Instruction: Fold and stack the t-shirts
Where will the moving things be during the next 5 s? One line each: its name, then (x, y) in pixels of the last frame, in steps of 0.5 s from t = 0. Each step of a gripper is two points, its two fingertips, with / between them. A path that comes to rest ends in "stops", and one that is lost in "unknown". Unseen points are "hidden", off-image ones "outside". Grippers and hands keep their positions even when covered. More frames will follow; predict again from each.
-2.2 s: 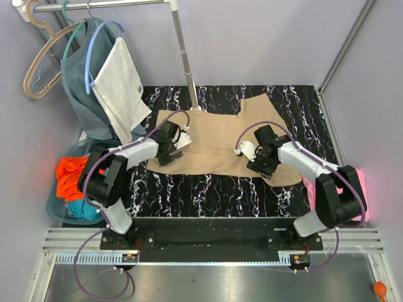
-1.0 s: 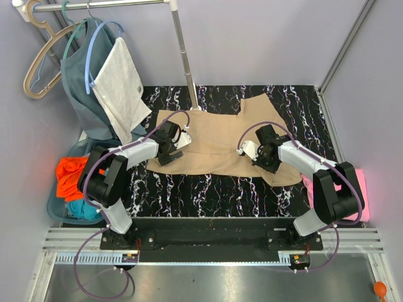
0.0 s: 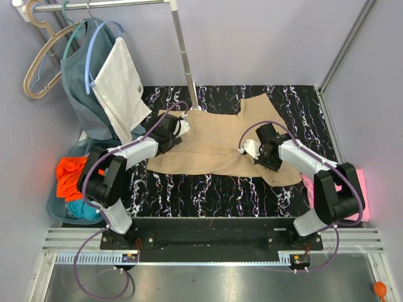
tan t-shirt: (228, 143) (228, 143) (228, 143) (228, 142) (228, 141) (228, 141) (228, 141) (228, 141) (229, 142) (230, 147) (230, 153)
robot's left gripper: (149, 126)/(160, 143) (152, 134)/(163, 152) (156, 146)/(165, 164) (157, 145)/(165, 163) (157, 144)/(166, 162) (157, 143)/(166, 161) (157, 143)/(166, 161) (156, 143)/(165, 160) (155, 141)/(164, 159) (154, 149)/(163, 167) (154, 156)/(163, 174)
robot's right gripper: (274, 168)/(274, 168) (277, 163)/(277, 163) (284, 144)/(284, 144) (290, 135)/(290, 135) (288, 131)/(288, 131) (285, 137)/(292, 120) (281, 140)/(293, 123) (267, 156)/(279, 141) (267, 162)/(279, 147) (272, 171)/(283, 155) (274, 181)/(283, 164)

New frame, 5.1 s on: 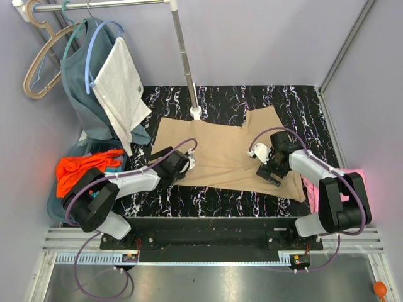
tan t-shirt: (230, 154) (229, 159) (228, 161) (225, 165) (222, 170) stops
robot's left gripper: (154, 158)/(163, 176) (151, 164)/(160, 182) (150, 166)/(158, 185) (150, 170)/(154, 190) (148, 179)/(150, 200) (154, 171)/(158, 192) (149, 165)/(154, 186) (144, 132)/(159, 148) (149, 128)/(163, 144) stops
robot's right gripper: (274, 182)/(283, 165) (272, 189)/(280, 171) (273, 191)/(280, 172) (274, 192)/(281, 174) (274, 195)/(280, 176) (276, 195)/(282, 176) (278, 193)/(285, 173) (268, 134)/(285, 122) (254, 116)/(268, 111) (249, 119)/(261, 115) (249, 118)/(258, 115)

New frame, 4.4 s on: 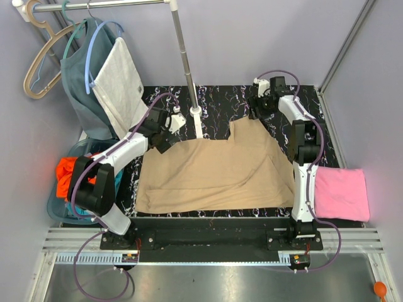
robot's left gripper: (149, 129)/(163, 145) (148, 130)/(161, 146) (143, 131)/(156, 147) (146, 128)/(158, 143) (152, 138)/(160, 152) (151, 138)/(156, 148) (153, 145)/(153, 146) (153, 144)/(153, 144) (154, 142)/(154, 142) (150, 143)/(150, 143) (149, 154)/(149, 154)
robot's right gripper: (249, 118)/(262, 114) (249, 118)/(258, 115) (247, 119)/(251, 117) (251, 121)/(251, 121) (259, 126)/(259, 126) (260, 129)/(260, 129) (261, 128)/(261, 128) (262, 124)/(262, 124) (265, 116)/(265, 116) (272, 131)/(272, 131) (277, 147)/(277, 147)

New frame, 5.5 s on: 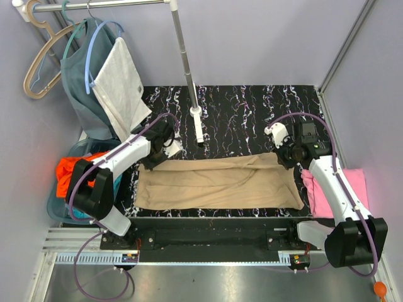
robot's left gripper: (147, 167)/(147, 168) (146, 172)/(148, 174) (143, 174)/(149, 183) (145, 162)/(157, 179) (148, 158)/(160, 175) (152, 160)/(162, 177) (150, 161)/(159, 178) (149, 158)/(158, 175) (149, 155)/(159, 173) (148, 150)/(158, 168) (148, 157)/(158, 175)
robot's right gripper: (279, 162)/(279, 162) (280, 170)/(280, 170) (278, 182)/(287, 173) (269, 176)/(280, 166) (259, 172)/(268, 161) (253, 173)/(261, 163) (253, 170)/(253, 170) (252, 178)/(252, 178) (247, 197)/(252, 185) (255, 186)/(262, 171) (255, 183)/(263, 168)

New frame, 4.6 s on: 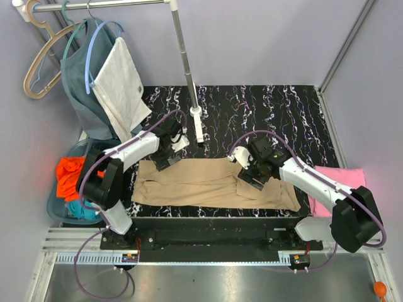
tan t-shirt: (216, 184) (216, 184) (216, 184) (216, 180) (219, 165) (226, 155) (232, 153) (236, 151) (238, 149) stops
robot's left gripper: (148, 150)/(158, 168) (149, 157)/(158, 175) (158, 159)/(166, 178) (160, 161)/(166, 180) (168, 158)/(171, 178) (193, 156)/(192, 176) (213, 159)/(210, 179) (230, 158)/(224, 177) (240, 160)/(233, 180) (241, 160)/(235, 180) (240, 157)/(233, 176)
robot's right gripper: (255, 185)/(263, 170) (256, 183)/(263, 169) (257, 184)/(264, 170) (258, 182)/(266, 169) (258, 153)/(266, 141) (262, 132)/(270, 121) (260, 121)/(267, 110) (252, 113)/(260, 102) (247, 110)/(255, 99) (245, 107)/(253, 96) (245, 104)/(254, 93)

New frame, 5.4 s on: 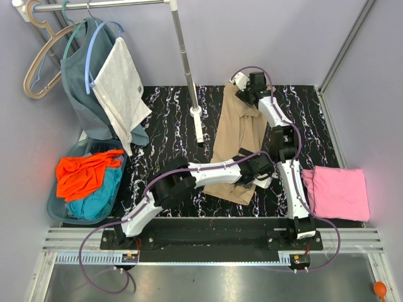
tan t-shirt: (240, 142) (240, 142) (240, 142) (240, 142) (240, 142) (239, 142) (238, 143) (238, 148) (239, 150) (240, 142) (240, 139)
robot's left gripper: (239, 152)/(232, 171) (239, 142)/(235, 162) (221, 126)/(225, 149) (173, 112)/(186, 132) (169, 112)/(183, 129) (168, 113)/(182, 131) (168, 116)/(181, 134) stops
robot's right gripper: (248, 100)/(257, 89) (248, 101)/(260, 88) (259, 108)/(273, 94) (242, 161)/(252, 143) (228, 193)/(233, 173) (229, 203)/(233, 183) (224, 199)/(225, 190) (223, 194)/(223, 194) (227, 198)/(227, 198) (237, 161)/(237, 161) (240, 154)/(240, 154)

